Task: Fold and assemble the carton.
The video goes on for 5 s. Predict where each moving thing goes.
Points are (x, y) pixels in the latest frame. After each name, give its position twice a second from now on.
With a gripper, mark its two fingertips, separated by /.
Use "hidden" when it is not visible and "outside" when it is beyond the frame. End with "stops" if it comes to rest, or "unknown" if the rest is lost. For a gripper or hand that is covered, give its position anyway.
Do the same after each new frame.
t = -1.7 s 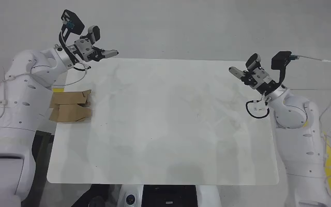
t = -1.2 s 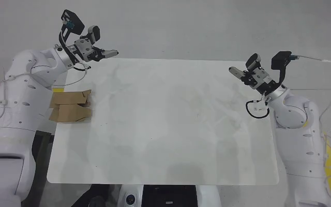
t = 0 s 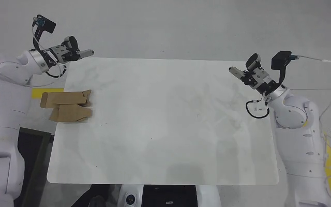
brown cardboard carton: (69, 106) (69, 106) (69, 106) (69, 106) (69, 106) (69, 106) (71, 105) (73, 104) (74, 87) (92, 70) (115, 68)
robot's left gripper: (76, 42)/(93, 53) (52, 48)/(72, 53) (38, 62)/(63, 62) (31, 73)/(57, 70) (31, 72)/(56, 70) (32, 94)/(50, 84) (38, 105)/(56, 93) (52, 99)/(54, 96) (50, 77)/(50, 76) (66, 54)/(66, 54) (93, 50)/(93, 50)

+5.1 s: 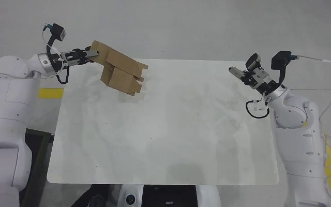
brown cardboard carton: (119, 69) (136, 80) (148, 91) (150, 104) (151, 108) (150, 110) (147, 102) (158, 78) (153, 76) (147, 74) (145, 73)
robot's left gripper: (99, 52)/(99, 52) (125, 64)/(125, 64) (134, 71)/(134, 71) (138, 84)/(138, 84) (139, 87)/(139, 88) (139, 90)/(139, 90) (132, 75)/(132, 82) (123, 72)/(120, 86) (130, 82)/(125, 96) (136, 89)/(134, 99) (137, 91)/(137, 91)
robot's right gripper: (229, 70)/(248, 56) (223, 73)/(240, 59) (196, 80)/(202, 68) (170, 98)/(171, 83) (158, 114)/(156, 95) (152, 109)/(152, 102) (151, 100)/(150, 99) (165, 73)/(165, 73) (160, 68)/(160, 68) (154, 69)/(154, 68) (152, 71)/(152, 70)

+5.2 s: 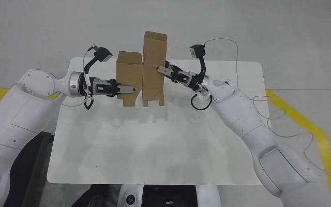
brown cardboard carton: (144, 72) (144, 91) (145, 106) (146, 112) (147, 114) (149, 126) (149, 129) (149, 129) (148, 128) (147, 122) (146, 116)
robot's left gripper: (135, 90)/(135, 90) (129, 98)/(129, 98) (133, 122)/(133, 122) (133, 121)/(133, 121) (131, 122)/(131, 122) (135, 135)/(135, 135) (136, 137)/(136, 137) (135, 135)/(135, 135) (135, 134)/(135, 134) (134, 132)/(134, 132) (129, 119)/(132, 125)
robot's right gripper: (158, 68)/(157, 66) (179, 75)/(178, 68) (185, 92)/(184, 84) (185, 91)/(184, 84) (184, 95)/(184, 87) (181, 97)/(182, 90) (171, 113)/(171, 104) (168, 122)/(167, 111) (165, 123)/(165, 117) (165, 120)/(165, 120) (166, 112)/(166, 112)

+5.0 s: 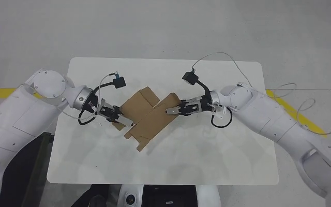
brown cardboard carton: (146, 116) (154, 101) (153, 96) (151, 94) (148, 96) (147, 97) (147, 96) (148, 96) (148, 94) (143, 98) (143, 106)
robot's left gripper: (129, 119)/(132, 125) (130, 107)/(128, 102) (131, 104)/(129, 94) (127, 100)/(123, 89) (126, 94)/(123, 81) (128, 96)/(127, 83) (130, 96)/(132, 87) (131, 93)/(132, 91) (132, 92)/(132, 92) (130, 93)/(130, 93) (133, 103)/(133, 103)
robot's right gripper: (166, 112)/(166, 112) (172, 99)/(172, 99) (169, 93)/(169, 93) (168, 94)/(168, 94) (165, 96)/(165, 96) (164, 96)/(164, 96) (164, 96)/(164, 96) (164, 96)/(164, 96) (166, 95)/(166, 95) (183, 86)/(184, 83) (165, 102)/(163, 99)

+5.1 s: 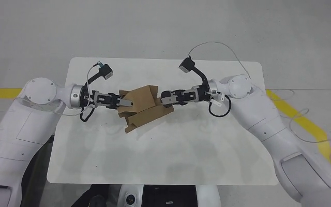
brown cardboard carton: (143, 108) (144, 111) (145, 113) (146, 112) (145, 112) (147, 112) (148, 111) (151, 109) (152, 106) (151, 108) (148, 109)
robot's left gripper: (133, 104)/(133, 104) (134, 109)/(134, 109) (136, 110)/(136, 110) (137, 109)/(137, 109) (136, 110)/(136, 110) (136, 110)/(136, 110) (136, 111)/(136, 111) (135, 110)/(136, 111) (130, 113)/(128, 110) (133, 109)/(123, 106) (138, 107)/(136, 109)
robot's right gripper: (162, 102)/(161, 100) (158, 101)/(158, 100) (155, 103)/(155, 102) (156, 102)/(157, 101) (151, 104)/(152, 103) (149, 104)/(149, 104) (146, 105)/(146, 105) (146, 105)/(146, 105) (149, 98)/(149, 98) (146, 102)/(146, 102) (141, 105)/(141, 105)

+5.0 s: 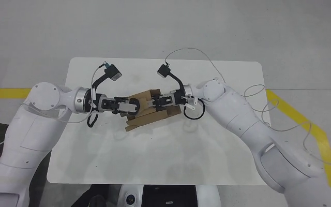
brown cardboard carton: (148, 109) (151, 105) (150, 109) (145, 119) (143, 123) (152, 100) (149, 94) (144, 89) (139, 87) (137, 86) (135, 85)
robot's left gripper: (138, 107)/(136, 109) (135, 106)/(133, 109) (129, 102)/(127, 102) (128, 102)/(126, 101) (132, 106)/(128, 107) (129, 102)/(127, 103) (131, 105)/(130, 107) (134, 108)/(132, 112) (135, 111)/(133, 115) (134, 108)/(134, 111) (132, 106)/(130, 109)
robot's right gripper: (141, 105)/(141, 105) (147, 100)/(147, 100) (144, 106)/(144, 106) (141, 115)/(141, 115) (137, 118)/(137, 118) (147, 96)/(147, 96) (145, 90)/(145, 90) (141, 85)/(141, 85) (137, 84)/(137, 84) (132, 88)/(132, 88) (132, 88)/(132, 88)

